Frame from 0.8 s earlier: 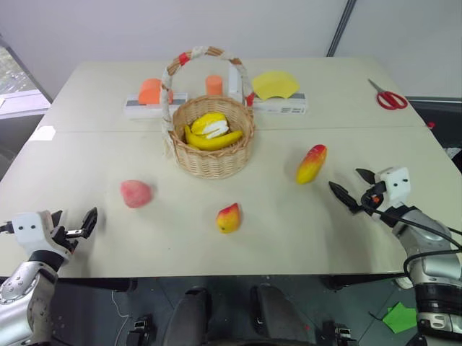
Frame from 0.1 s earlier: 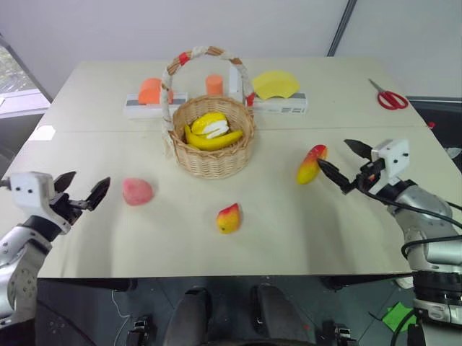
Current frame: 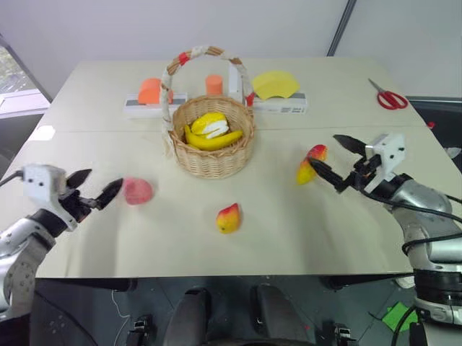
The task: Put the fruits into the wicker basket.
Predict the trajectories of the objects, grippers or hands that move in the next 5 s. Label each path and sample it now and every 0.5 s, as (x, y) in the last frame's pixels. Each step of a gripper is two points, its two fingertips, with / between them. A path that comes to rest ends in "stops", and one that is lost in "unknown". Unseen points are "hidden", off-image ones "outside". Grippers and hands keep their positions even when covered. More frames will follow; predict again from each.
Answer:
pink peach: (137, 191) (138, 191) (136, 181) (196, 140) (218, 138) (228, 149) stops
small red-yellow mango: (228, 218) (228, 218) (228, 218) (225, 218) (225, 216) (225, 212) (220, 206) (218, 203) (218, 197) (218, 184) (220, 143)
left gripper: (92, 169)/(123, 179) (128, 180)/(150, 193) (133, 174)/(154, 186) (192, 135)/(212, 147) (194, 152)/(212, 171) (178, 184)/(193, 213) (170, 186)/(186, 213) (163, 186)/(181, 211) (163, 185)/(182, 209) (161, 181)/(181, 205) (160, 173)/(181, 195)
right gripper: (334, 136)/(308, 158) (261, 155)/(244, 187) (246, 162)/(231, 197) (251, 161)/(235, 194) (236, 177)/(232, 211) (215, 197)/(226, 233) (214, 200)/(221, 223) (212, 198)/(215, 213) (214, 189)/(213, 206) (216, 173)/(213, 194) (221, 130)/(211, 153)

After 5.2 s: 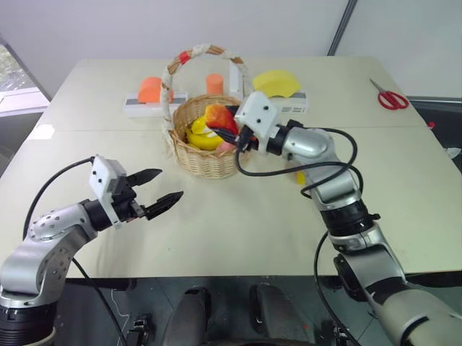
pink peach: (226, 149) (226, 149) (223, 149) (222, 149) (222, 149) (221, 148) (220, 147) (233, 143) (282, 137) (338, 141) hidden
small red-yellow mango: (220, 120) (210, 137) (205, 142) (204, 142) (204, 142) (205, 143) (202, 143) (216, 138) (267, 130) (323, 132) (323, 134)
long red-yellow mango: (311, 164) (311, 164) (308, 161) (306, 153) (241, 124) (220, 126) (221, 126) (236, 124) (290, 121) (348, 128) (347, 129)
wicker basket: (212, 125) (212, 125) (208, 125) (206, 125) (206, 125) (205, 124) (201, 124) (218, 118) (277, 111) (341, 116) (340, 117)
yellow banana: (212, 141) (212, 141) (210, 141) (208, 141) (208, 140) (207, 139) (204, 140) (219, 135) (272, 126) (331, 129) (331, 131)
yellow and white fruit: (210, 125) (210, 125) (207, 125) (205, 125) (205, 124) (204, 122) (201, 122) (219, 117) (278, 112) (341, 118) (340, 120)
left gripper: (162, 170)/(183, 192) (191, 169)/(211, 193) (211, 171)/(229, 198) (211, 175)/(229, 201) (182, 169)/(202, 193) (180, 167)/(202, 190) (182, 162)/(204, 185) (182, 163)/(205, 185) (186, 162)/(208, 183) (184, 162)/(205, 180) (152, 170)/(177, 183)
right gripper: (223, 107)/(209, 128) (295, 119)/(270, 136) (319, 134)/(292, 149) (319, 143)/(298, 152) (250, 121)/(238, 137) (227, 113)/(206, 127) (259, 100)/(234, 114) (262, 100)/(251, 105) (320, 108)/(314, 115) (365, 129)/(354, 140) (314, 147)/(290, 165)

